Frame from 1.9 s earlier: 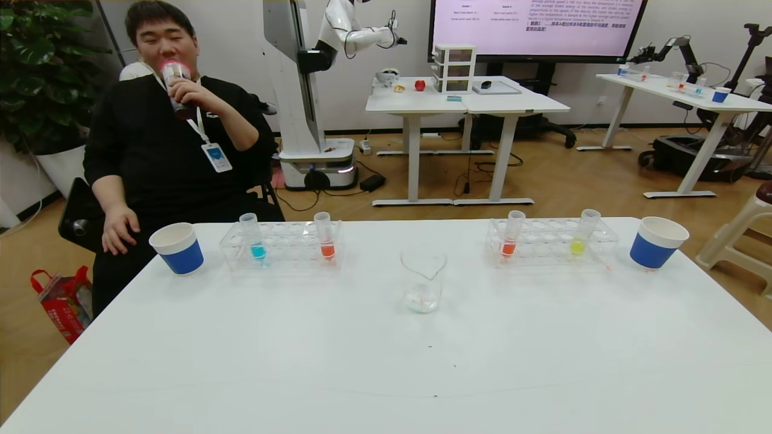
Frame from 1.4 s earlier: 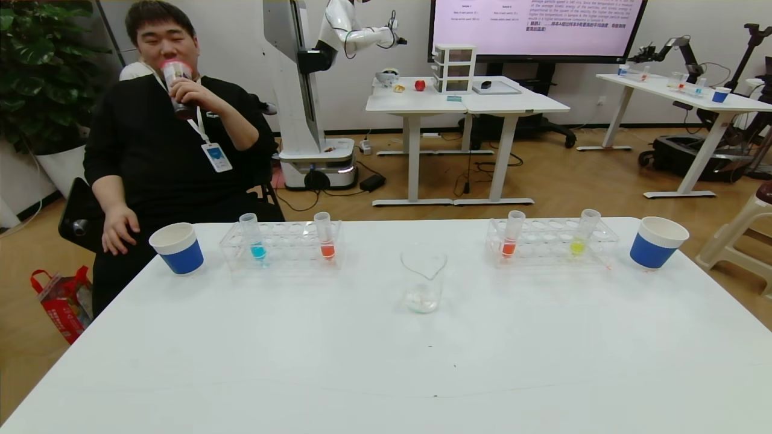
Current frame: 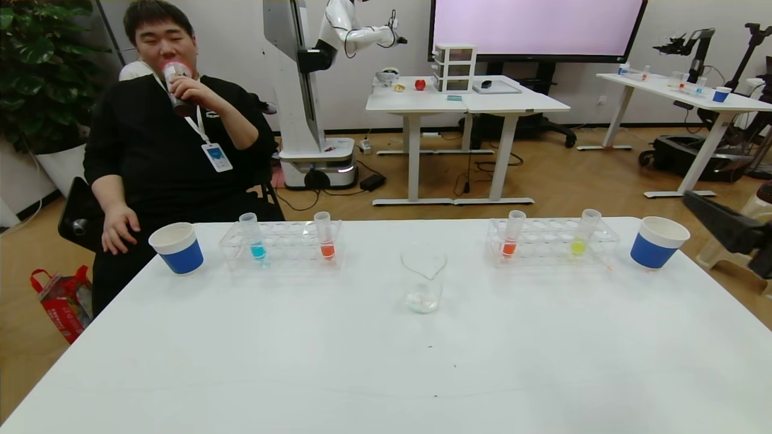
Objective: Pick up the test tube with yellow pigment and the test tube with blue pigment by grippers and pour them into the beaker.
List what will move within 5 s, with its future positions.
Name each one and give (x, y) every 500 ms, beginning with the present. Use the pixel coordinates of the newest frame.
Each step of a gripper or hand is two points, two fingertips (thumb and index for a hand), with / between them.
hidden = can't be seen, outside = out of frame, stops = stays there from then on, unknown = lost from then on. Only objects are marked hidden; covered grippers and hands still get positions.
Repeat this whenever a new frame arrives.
test tube with yellow pigment: (584, 234) (584, 234) (584, 234) (584, 234) (584, 234) (585, 232) (588, 223) (594, 205) (597, 190) (555, 181) (485, 173)
drink cup with pink lid and red straw: (180, 89) (180, 88) (180, 88) (180, 88) (175, 99) stops
right gripper: (685, 193)/(762, 190) (603, 206)/(668, 200) (576, 233)/(632, 228) (564, 228)/(614, 225) (558, 218)/(606, 216) (567, 215)/(601, 216) (578, 206)/(603, 209) (583, 188)/(610, 192) (587, 174)/(613, 177) (542, 168)/(569, 167) (468, 168)/(496, 155)
hand on the right: (195, 80)/(171, 88) (194, 78)/(169, 87) (193, 77)/(169, 86) (193, 77)/(169, 86) (188, 90)/(167, 101) (185, 95)/(166, 107) stops

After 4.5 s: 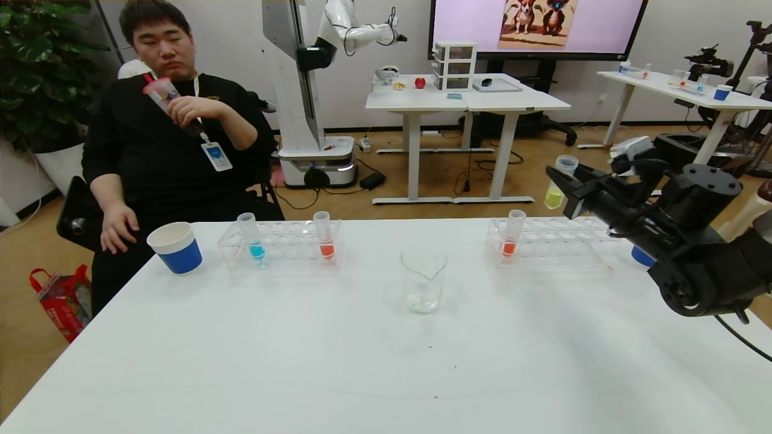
test tube with yellow pigment: (560, 182) (489, 174) (466, 186) (456, 203) (445, 209) stops
drink cup with pink lid and red straw: (172, 105) (175, 105) (178, 109) (182, 114) (195, 103) (210, 92) (217, 93) (211, 94) (210, 95) (211, 96) (203, 100)
right gripper: (546, 168)/(574, 168) (473, 168)/(501, 156) (450, 187)/(469, 168) (439, 211)/(447, 187) (429, 219)/(435, 195) (421, 224)/(426, 202) (422, 225)/(426, 205) (427, 226)/(430, 207) (427, 228)/(428, 211) stops
hand on the right: (186, 98)/(168, 110) (188, 98)/(168, 110) (193, 103)/(174, 117) (200, 109)/(183, 126) (213, 104)/(191, 116) (226, 95)/(200, 103) (232, 98)/(200, 107) (228, 94)/(201, 104) (228, 94)/(202, 105) (230, 95)/(203, 107) (221, 97)/(196, 112)

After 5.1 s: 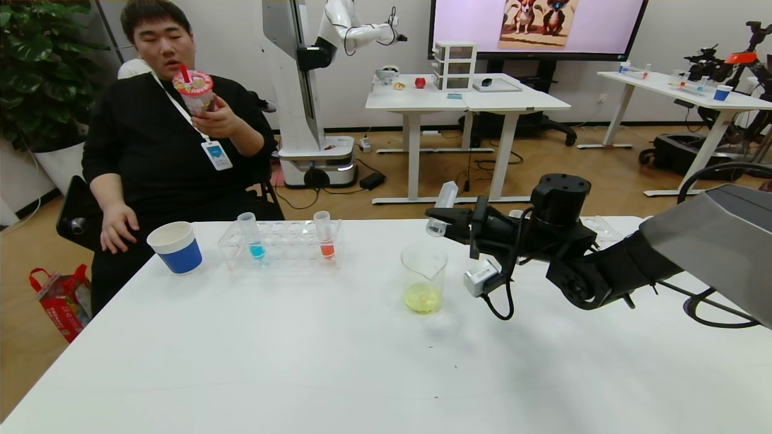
test tube with yellow pigment: (442, 209) (455, 197) (483, 182) (490, 215) (562, 204) (634, 193) (675, 192) (665, 207) (657, 221) (652, 229) (651, 234)
drink cup with pink lid and red straw: (200, 101) (174, 116) (175, 111) (172, 112) (172, 112) (172, 112) (172, 112) (172, 113) (171, 112) (168, 106) (170, 99)
right gripper: (428, 225)/(426, 211) (442, 206)/(444, 182) (462, 177)/(489, 163) (475, 197)/(503, 196) (550, 185)/(576, 187) (624, 173)/(650, 178) (667, 172)/(693, 178) (657, 187)/(683, 193) (649, 199)/(674, 205) (637, 202)/(675, 202) (621, 191)/(673, 189)
hand on the right: (217, 98)/(193, 113) (191, 111)/(175, 132) (190, 107)/(172, 126) (188, 107)/(171, 128) (188, 107)/(171, 128) (188, 107)/(171, 128) (188, 107)/(171, 128) (187, 108)/(170, 129) (186, 108)/(169, 128) (182, 97)/(162, 117) (180, 91)/(158, 96)

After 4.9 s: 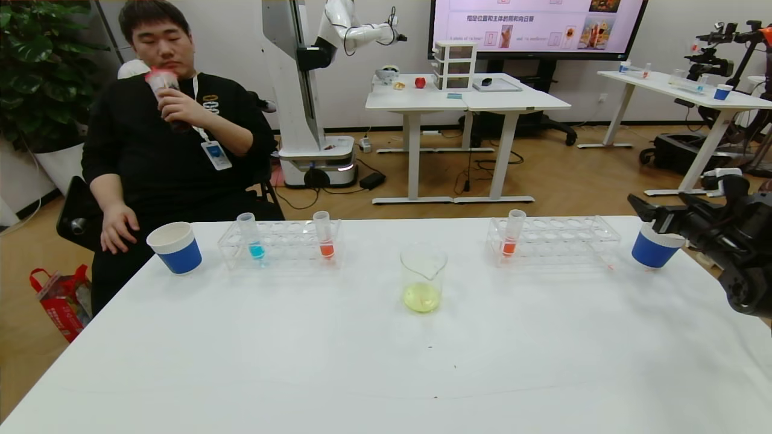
drink cup with pink lid and red straw: (170, 100) (170, 96) (172, 93) (173, 92) (171, 96) (160, 112) stops
left gripper: outside outside outside outside outside outside outside outside outside (0, 256)/(36, 253) (105, 205)/(170, 206)
right gripper: (628, 195)/(680, 193) (575, 166)/(627, 160) (613, 106)/(677, 100) (637, 72)/(707, 66) outside outside outside outside outside outside outside

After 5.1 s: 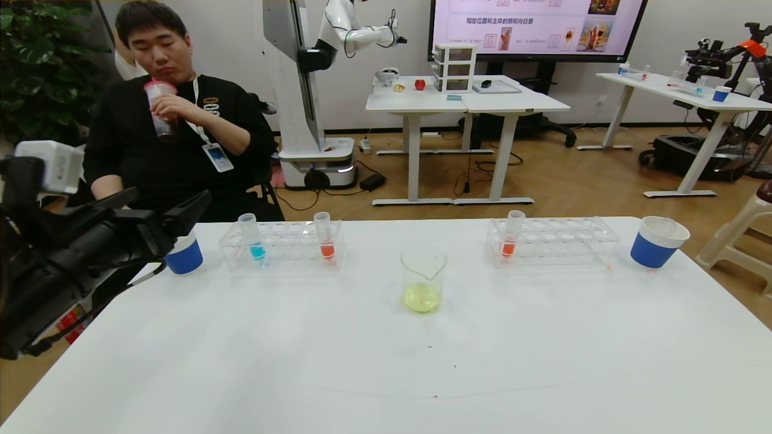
test tube with blue pigment: (252, 237) (252, 237) (252, 237) (252, 237) (252, 236) (251, 233) (250, 230) (260, 217) (274, 201) (288, 185) (329, 189)
drink cup with pink lid and red straw: (164, 111) (153, 119) (145, 128) (156, 103) (180, 107) stops
left gripper: (135, 190)/(209, 193) (182, 221)/(244, 223) (215, 239)/(268, 240) (222, 226)/(274, 226) (228, 222)/(276, 221) (232, 220)/(268, 218) (237, 218)/(260, 215) (247, 204)/(269, 202) (260, 186)/(284, 185) (274, 168)/(299, 167) (321, 171)/(342, 178)
hand on the left: (139, 230)/(136, 244) (137, 171)/(145, 182) (140, 139)/(160, 152) (143, 113)/(169, 116) (167, 112)/(193, 118) (165, 108)/(191, 116) (163, 105)/(189, 114) (165, 105)/(189, 114) (167, 106)/(190, 115) stops
hand on the right: (177, 98)/(152, 107) (168, 107)/(143, 115) (160, 119)/(134, 125) (209, 174)/(202, 183) (223, 187)/(221, 198) stops

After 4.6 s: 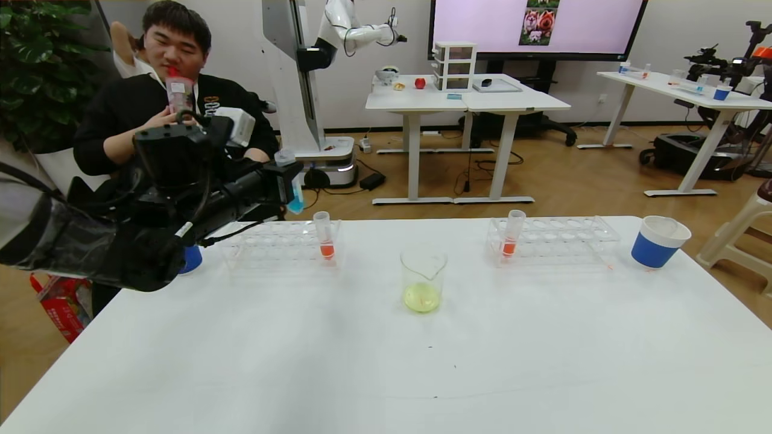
test tube with blue pigment: (291, 182) (339, 190) (387, 198) (418, 204) (417, 207) (416, 209) (412, 216) (405, 217) (403, 217) (403, 215) (397, 222)
left gripper: (276, 164)/(302, 164) (332, 173)/(352, 181) (388, 182)/(402, 198) (426, 190)/(435, 212) (430, 195)/(433, 218) (433, 201)/(430, 225) (430, 212)/(420, 235) (423, 215)/(413, 235) (422, 218)/(410, 236) (423, 218)/(410, 235) (413, 211)/(405, 234)

